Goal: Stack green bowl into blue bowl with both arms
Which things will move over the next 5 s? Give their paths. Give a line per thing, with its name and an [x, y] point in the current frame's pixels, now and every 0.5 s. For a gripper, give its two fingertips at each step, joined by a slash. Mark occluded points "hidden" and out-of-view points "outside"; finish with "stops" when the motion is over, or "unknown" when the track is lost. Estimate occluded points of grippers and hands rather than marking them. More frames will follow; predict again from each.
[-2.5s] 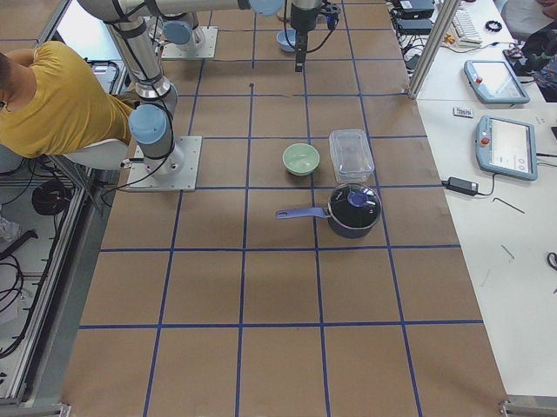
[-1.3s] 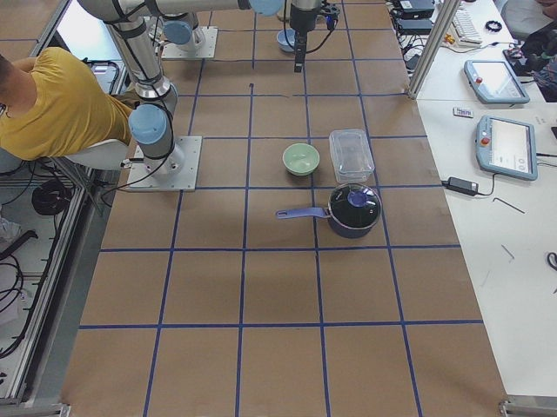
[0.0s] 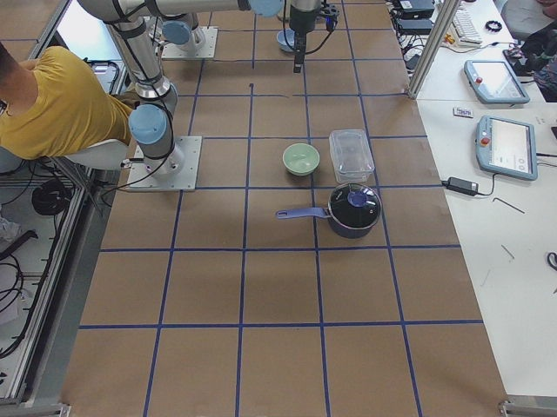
green bowl: [301, 159] [301, 159] [301, 159] [301, 159] [301, 159] [301, 159] [301, 159] [302, 159] [308, 158] [313, 154] [312, 131]
blue bowl: [290, 40] [290, 40] [290, 40] [290, 40] [290, 41] [290, 43] [291, 50] [293, 68] [290, 76] [288, 84] [288, 87]
left gripper: outside outside outside outside outside outside [291, 45]/[291, 42] [292, 61]/[292, 58] [290, 68]/[290, 65] [288, 75]/[288, 71] outside
right gripper: [297, 73]/[297, 67] [297, 77]/[297, 71] [297, 81]/[298, 75] [298, 88]/[299, 82] [302, 113]/[302, 106] [305, 137]/[306, 130] [306, 155]/[307, 148] [304, 158]/[305, 151] [310, 152]/[310, 147] [315, 144]/[315, 141] [314, 123]/[314, 119]

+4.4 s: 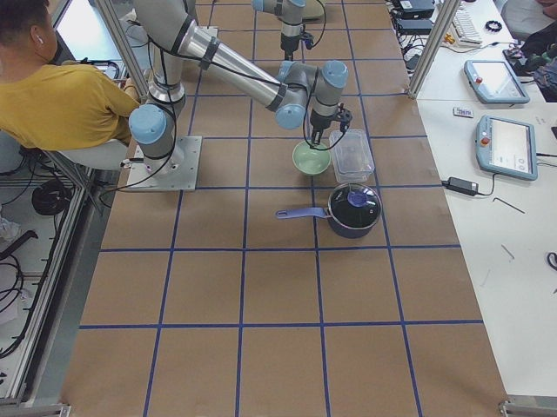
green bowl: [312, 157] [312, 138] [309, 109] [300, 88] [292, 77] [292, 76] [289, 81] stops
right gripper: [314, 147]/[314, 143] [315, 129]/[315, 125] [310, 102]/[310, 98] [303, 81]/[303, 77] [295, 71]/[295, 67] [295, 70]/[295, 66] [292, 73]/[292, 68] [296, 74]/[296, 69] [305, 75]/[305, 69] [315, 75]/[315, 69] [312, 78]/[312, 72]

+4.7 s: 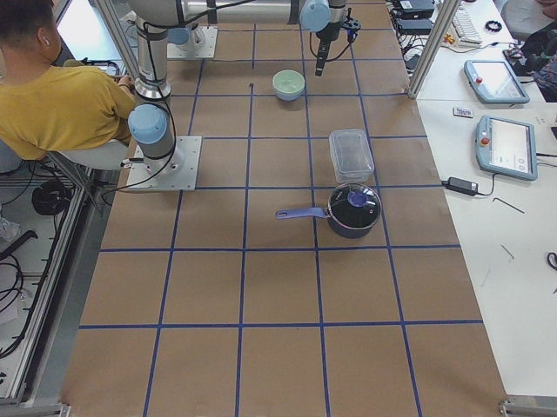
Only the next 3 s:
right gripper: [319, 76]/[319, 70] [308, 80]/[309, 73] [298, 83]/[299, 77] [295, 79]/[296, 73] [293, 76]/[294, 70] stops

